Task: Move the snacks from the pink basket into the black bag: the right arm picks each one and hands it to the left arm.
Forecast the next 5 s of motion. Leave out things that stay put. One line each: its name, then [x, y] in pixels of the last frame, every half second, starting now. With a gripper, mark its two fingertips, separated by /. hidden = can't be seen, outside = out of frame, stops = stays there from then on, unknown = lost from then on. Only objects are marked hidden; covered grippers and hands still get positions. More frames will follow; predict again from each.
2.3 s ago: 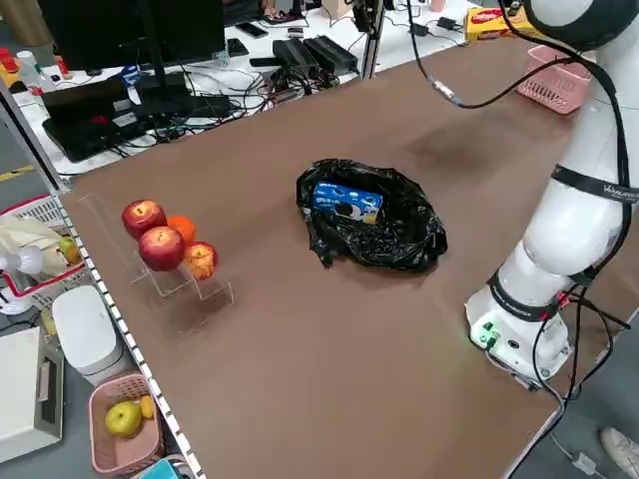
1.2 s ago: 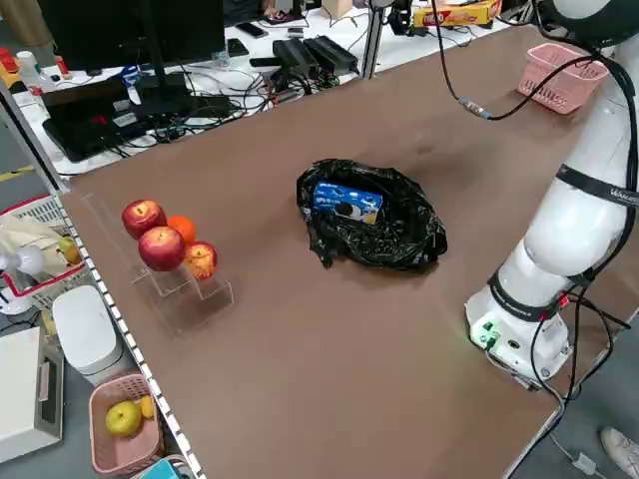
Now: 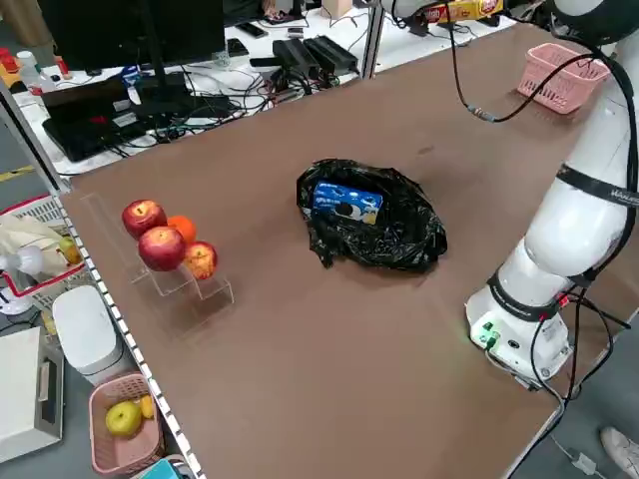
yellow snack box: [460, 9] [461, 8] [462, 7] [454, 16] [441, 30] [419, 58] [390, 96] [385, 122] [379, 148] [374, 170] [374, 178]
left gripper: [423, 30]/[435, 8] [427, 26]/[436, 9] [432, 22]/[437, 10] [423, 29]/[427, 20] [405, 43]/[411, 36] [382, 70]/[387, 62] [353, 106]/[358, 97] [353, 131]/[358, 122] [353, 156]/[358, 147] [352, 174]/[358, 164] [344, 159]/[356, 152]
right gripper: [483, 21]/[483, 2] [483, 22]/[484, 1] [482, 23]/[485, 0] [482, 26]/[482, 3] [481, 30]/[476, 8] [475, 30]/[467, 14] [465, 28]/[455, 20] outside outside outside outside

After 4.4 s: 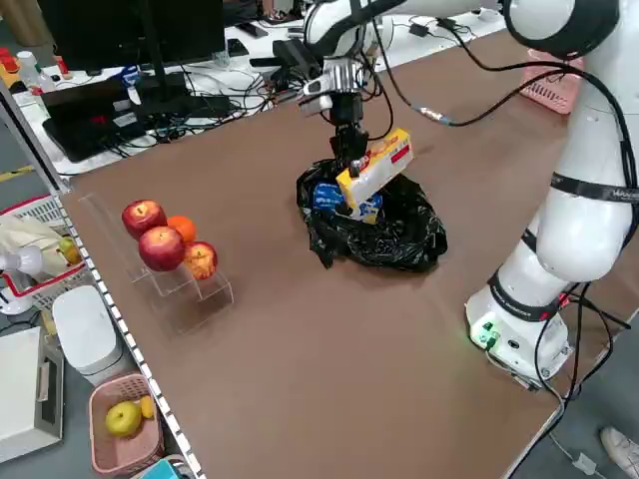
yellow snack box: [374, 169] [374, 176] [374, 184] [374, 192] stops
left gripper: [353, 177]/[358, 167] [346, 162]/[357, 155] [338, 147]/[355, 143] [330, 132]/[353, 131] [340, 90]/[357, 87] outside outside outside outside outside outside
right gripper: outside outside outside outside outside outside [557, 63]/[579, 60] [557, 66]/[580, 63] [556, 69]/[581, 66] [558, 72]/[580, 70] [559, 76]/[579, 74]

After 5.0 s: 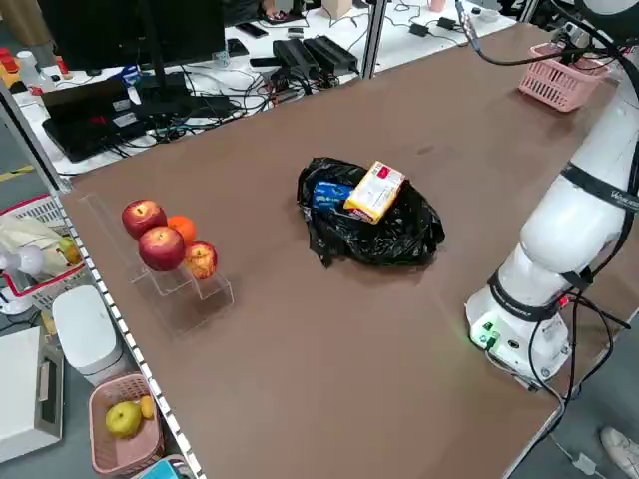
right gripper: [559, 76]/[579, 74] [559, 77]/[577, 76] [559, 79]/[574, 78] [560, 80]/[572, 80] [560, 79]/[571, 79] [560, 78]/[569, 78] [560, 77]/[568, 77] [558, 71]/[566, 70] [556, 64]/[563, 62] [555, 55]/[562, 51] [554, 47]/[560, 41]

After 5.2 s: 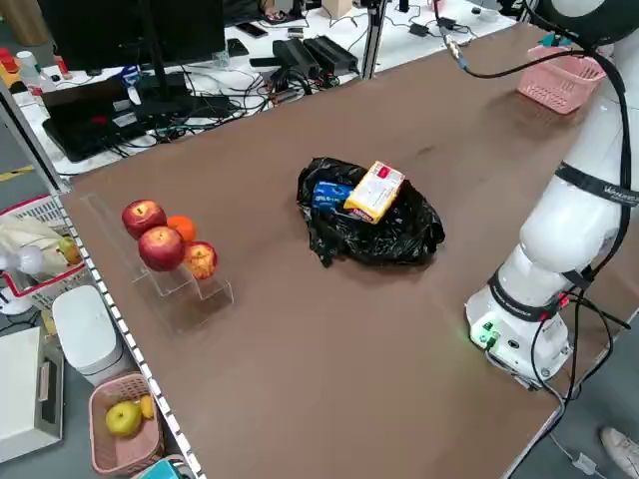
teal snack packet: [556, 38] [537, 27] [516, 19] [496, 16] [482, 14] [482, 13] [483, 13] [485, 14] [487, 16] [478, 21] [462, 29]
left gripper: [374, 20]/[404, 11] [388, 22]/[410, 9] [403, 25]/[421, 9] [421, 28]/[440, 10] [439, 29]/[455, 8] [447, 28]/[463, 6] [455, 26]/[468, 6] [461, 22]/[471, 7] [467, 19]/[474, 8] [460, 22]/[466, 13] [444, 28]/[450, 20]
right gripper: [553, 44]/[559, 37] [534, 31]/[540, 24] [516, 23]/[522, 15] [497, 22]/[503, 12] [481, 20]/[487, 10] [481, 19]/[487, 9] [482, 19]/[488, 8] [482, 20]/[488, 7] [483, 21]/[489, 6] [482, 20]/[487, 5] [479, 17]/[484, 4]

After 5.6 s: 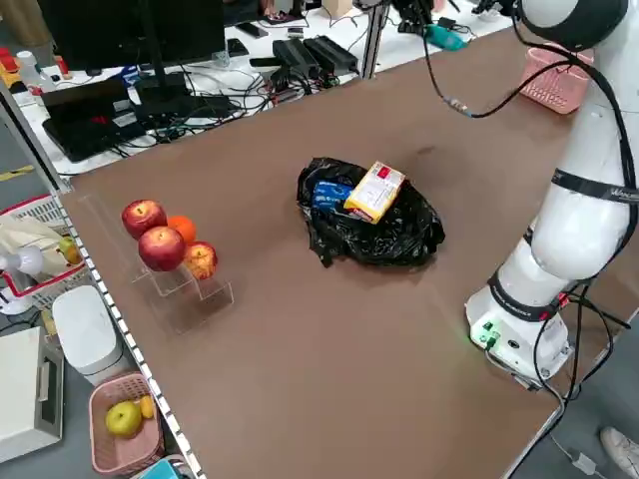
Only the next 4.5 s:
teal snack packet: [443, 38] [419, 94] [395, 150] [394, 179] [393, 209] [392, 233] stops
left gripper: [424, 35]/[430, 28] [400, 88]/[406, 81] [375, 142]/[381, 135] [356, 141]/[368, 141] [336, 140]/[354, 147] [321, 140]/[343, 152] outside outside outside outside

